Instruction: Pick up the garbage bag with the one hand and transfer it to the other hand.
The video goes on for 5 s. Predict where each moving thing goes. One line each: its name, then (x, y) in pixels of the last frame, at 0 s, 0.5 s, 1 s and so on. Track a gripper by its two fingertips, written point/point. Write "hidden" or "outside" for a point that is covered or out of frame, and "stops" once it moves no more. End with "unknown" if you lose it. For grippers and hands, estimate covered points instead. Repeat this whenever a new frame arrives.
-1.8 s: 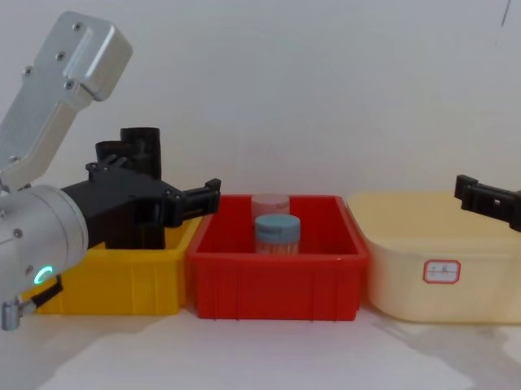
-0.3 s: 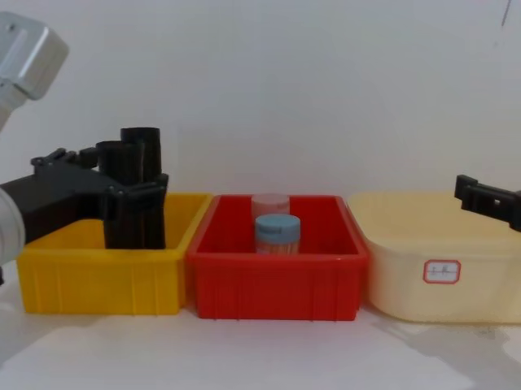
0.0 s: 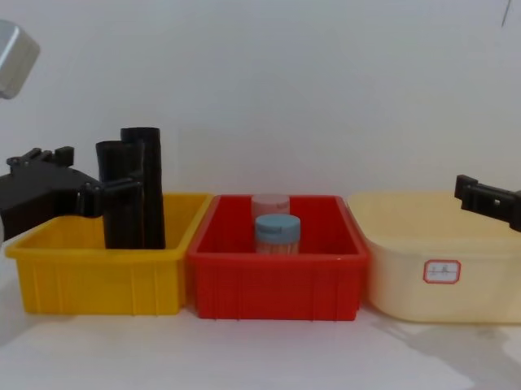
black garbage bag roll: (123, 215) (123, 215) (123, 215) (123, 215) (123, 215) (128, 208) (154, 149) (202, 77) (262, 63) (295, 81) (302, 86)
robot's left gripper: (73, 150)/(140, 175) (55, 146)/(121, 167) (65, 147)/(130, 166) (80, 148)/(142, 165) (100, 159)/(152, 171) (119, 168)/(150, 174) (142, 106)/(170, 110) (188, 5)/(217, 5) (260, 7)/(289, 7) (287, 25)/(315, 26) (294, 31)/(321, 31)
robot's right gripper: (457, 186)/outside (457, 186)/outside (457, 186)/outside (457, 186)/outside (457, 186)/outside (457, 186)/outside (457, 186)/outside (457, 186)/outside (457, 186)/outside (457, 186)/outside (444, 181)/(516, 165)

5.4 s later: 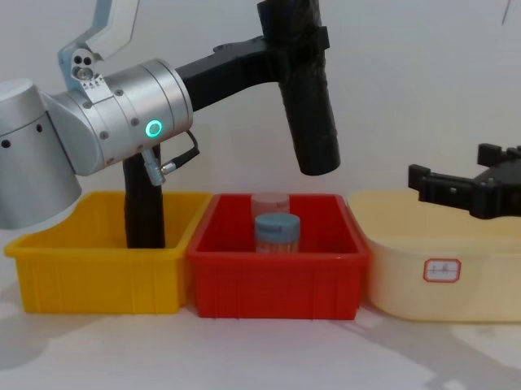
black garbage bag roll: (304, 88) (304, 89) (304, 89) (304, 89) (304, 89) (304, 89) (304, 88) (306, 85) (334, 78) (399, 72) (461, 129)
robot's left gripper: (295, 32)/(323, 33) (296, 33)/(324, 33) (296, 33)/(324, 33) (296, 33)/(324, 33) (296, 33)/(324, 33) (296, 33)/(324, 33) (296, 33)/(324, 33) (296, 33)/(324, 33) (286, 33)/(336, 34) stops
robot's right gripper: (410, 176)/(476, 152) (383, 172)/(443, 145) (352, 169)/(406, 142) (321, 160)/(373, 132) (305, 155)/(355, 125) (291, 146)/(342, 116) (279, 139)/(323, 115) (283, 132)/(310, 119) (292, 122)/(319, 109) (356, 112)/(384, 100) (453, 135)/(488, 120)

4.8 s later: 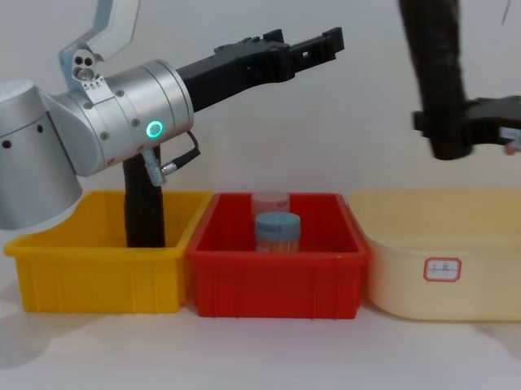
black garbage bag roll: (438, 67) (497, 220) (431, 255) stops
robot's left gripper: (282, 33)/(339, 34) (282, 33)/(339, 34) (271, 32)/(328, 33) (199, 32)/(257, 33) (144, 35)/(203, 36) (128, 37)/(187, 38) (123, 38)/(182, 39) stops
robot's right gripper: (420, 120)/(448, 109) (478, 158)/outside (454, 146)/(504, 110) (388, 135)/(434, 99) (319, 154)/(363, 122) (274, 175)/(316, 147) (258, 186)/(299, 161) (255, 207)/(294, 179) (258, 221)/(295, 190) (257, 230)/(293, 198) (255, 239)/(290, 206)

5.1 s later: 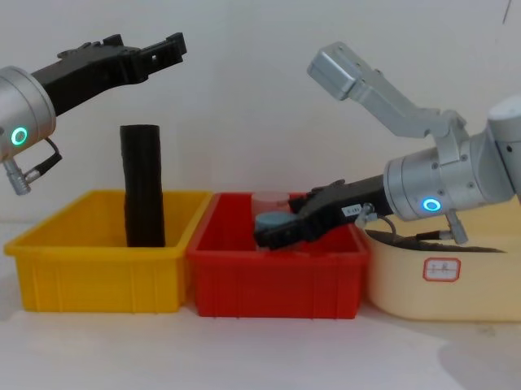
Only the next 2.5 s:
toothpick jar with blue lid: (278, 254) (279, 250) (278, 214) (317, 133) (410, 117) (466, 219)
robot's right gripper: (256, 239)/(289, 207) (261, 230)/(285, 208) (261, 194)/(287, 174) (306, 108)/(335, 92) (400, 92)/(433, 77) (465, 124)/(511, 107)

